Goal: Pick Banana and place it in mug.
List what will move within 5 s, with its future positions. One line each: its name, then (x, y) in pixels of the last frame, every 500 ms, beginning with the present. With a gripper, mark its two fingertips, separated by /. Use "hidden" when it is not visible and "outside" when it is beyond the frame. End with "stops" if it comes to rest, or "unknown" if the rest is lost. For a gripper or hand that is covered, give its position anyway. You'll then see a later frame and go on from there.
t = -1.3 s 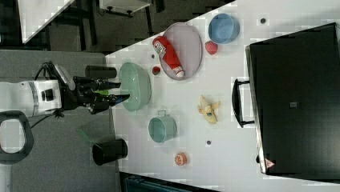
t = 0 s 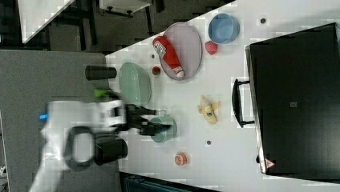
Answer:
yellow peeled toy banana: (208, 110) (208, 110) (208, 110) (208, 110) (208, 110) (205, 110) (179, 111) (149, 114) (130, 121) (133, 124) (147, 125)
robot gripper: (171, 127)/(158, 112) (188, 121)/(176, 110) (206, 115)/(195, 108) (212, 112)/(204, 108) (212, 111)/(206, 108) (209, 110)/(205, 108) (185, 111)/(181, 109) (156, 115)/(151, 113) (137, 122)/(132, 120) (139, 127)/(133, 122) (151, 130)/(144, 121)

